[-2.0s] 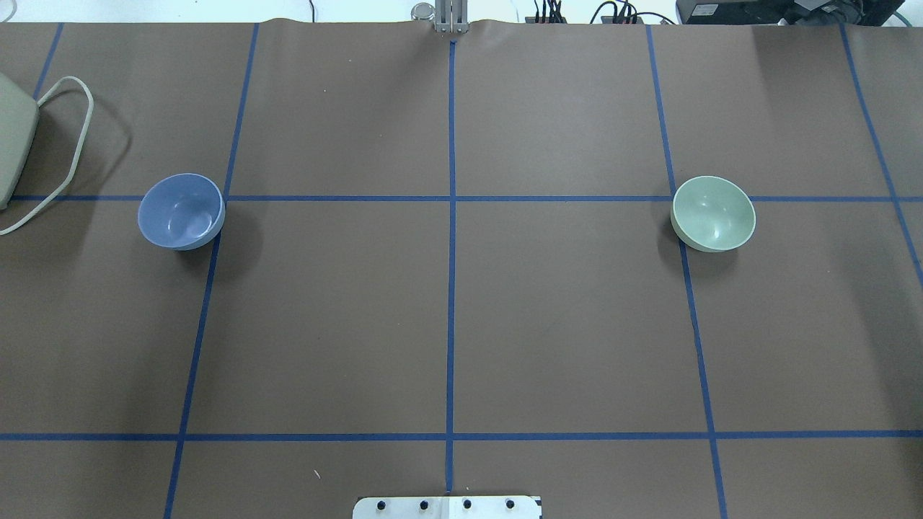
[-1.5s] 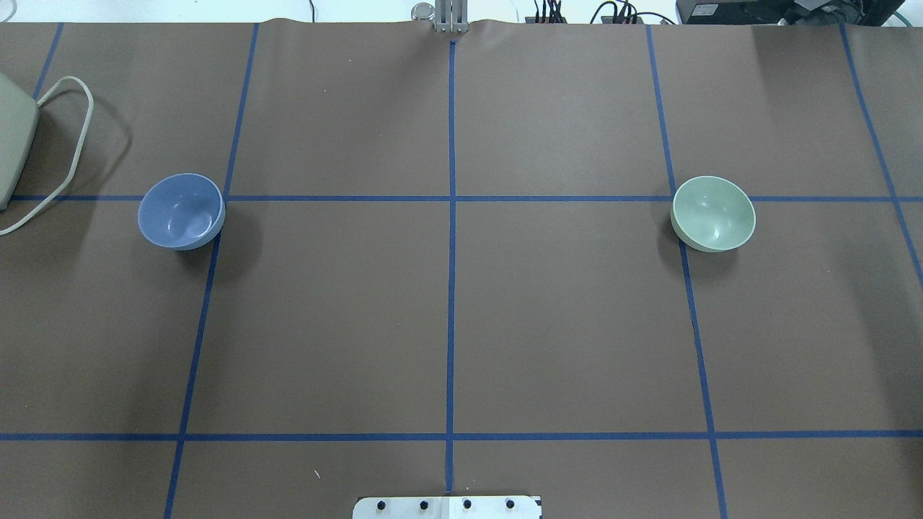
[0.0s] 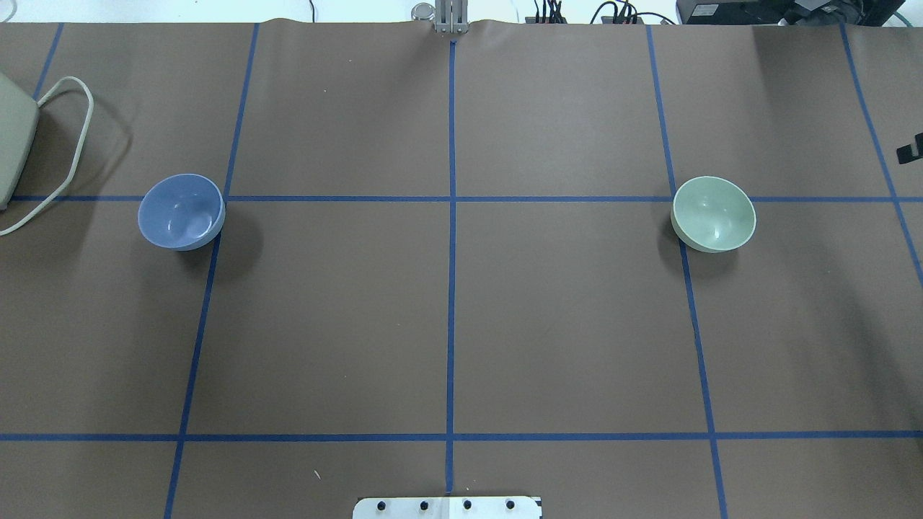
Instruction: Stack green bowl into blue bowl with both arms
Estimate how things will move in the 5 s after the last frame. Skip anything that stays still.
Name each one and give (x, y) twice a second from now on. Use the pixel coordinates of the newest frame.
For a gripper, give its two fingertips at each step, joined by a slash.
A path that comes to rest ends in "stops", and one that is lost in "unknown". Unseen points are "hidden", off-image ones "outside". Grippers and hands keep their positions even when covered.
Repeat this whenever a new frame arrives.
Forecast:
blue bowl: (182, 212) (182, 212) (182, 212) (188, 212) (212, 217) (298, 238) (384, 260) (450, 278) stops
robot's left gripper: outside (60, 181)/(111, 190) (109, 195)/(153, 203) (143, 209)/(159, 213) (171, 198)/(173, 198) (270, 191)/(272, 191) (382, 255)/(385, 255) (412, 276)/(414, 276) (414, 280)/(417, 281) (384, 258)/(424, 261) (231, 179)/(288, 192)
robot's right gripper: (903, 156)/outside (852, 168)/(908, 162) (850, 169)/(907, 163) (850, 168)/(906, 163) (849, 167)/(906, 162) (848, 167)/(905, 161) (848, 166)/(905, 161) (848, 166)/(905, 161) (848, 166)/(905, 161) (847, 166)/(903, 161) (819, 181)/(874, 174)

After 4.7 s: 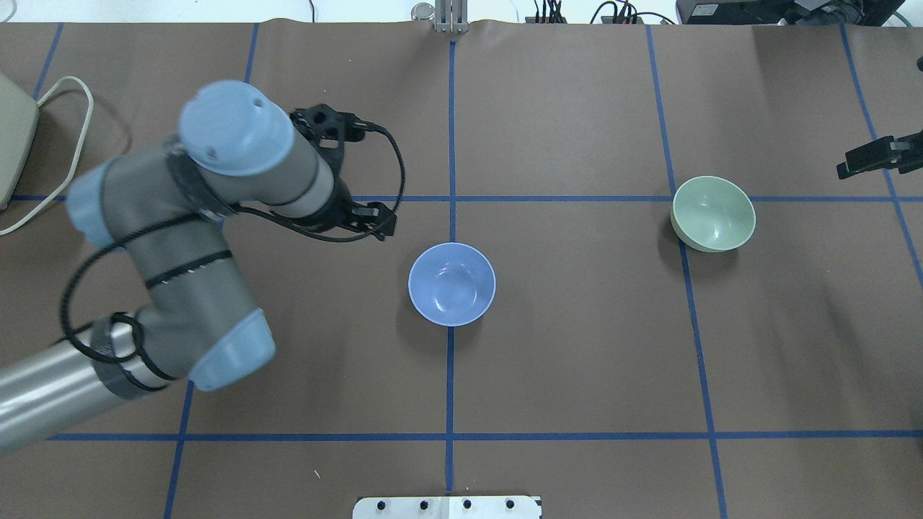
green bowl: (712, 213) (712, 213) (712, 213) (712, 213) (712, 213) (714, 215) (677, 191) (549, 199) (487, 231) (461, 265) (450, 282)
robot's left gripper: (329, 226)/(382, 233) (132, 140)/(188, 158) outside outside outside outside outside outside outside stops
robot's right gripper: (841, 172)/(897, 166) (793, 185)/(846, 177) (756, 204)/(802, 194) (736, 215)/(775, 206) (732, 225)/(762, 217) (747, 220)/(750, 219) (715, 186)/(718, 185) (593, 198)/(596, 199) (492, 259)/(495, 260) (485, 285)/(488, 286) (493, 289)/(495, 289)

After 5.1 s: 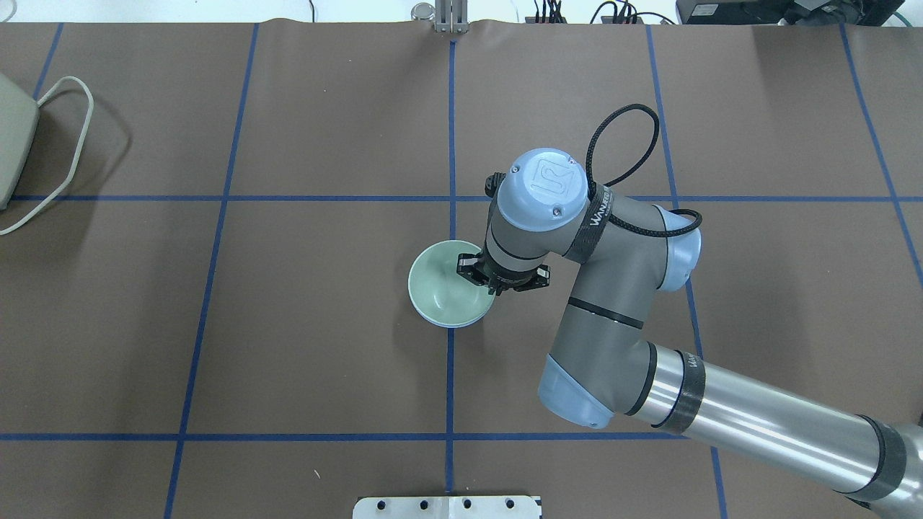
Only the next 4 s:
robot's right gripper: (494, 289)/(496, 290) (490, 288)/(495, 289) (473, 265)/(514, 271) (574, 163)/(630, 169) (769, 127)/(825, 120) outside outside outside outside

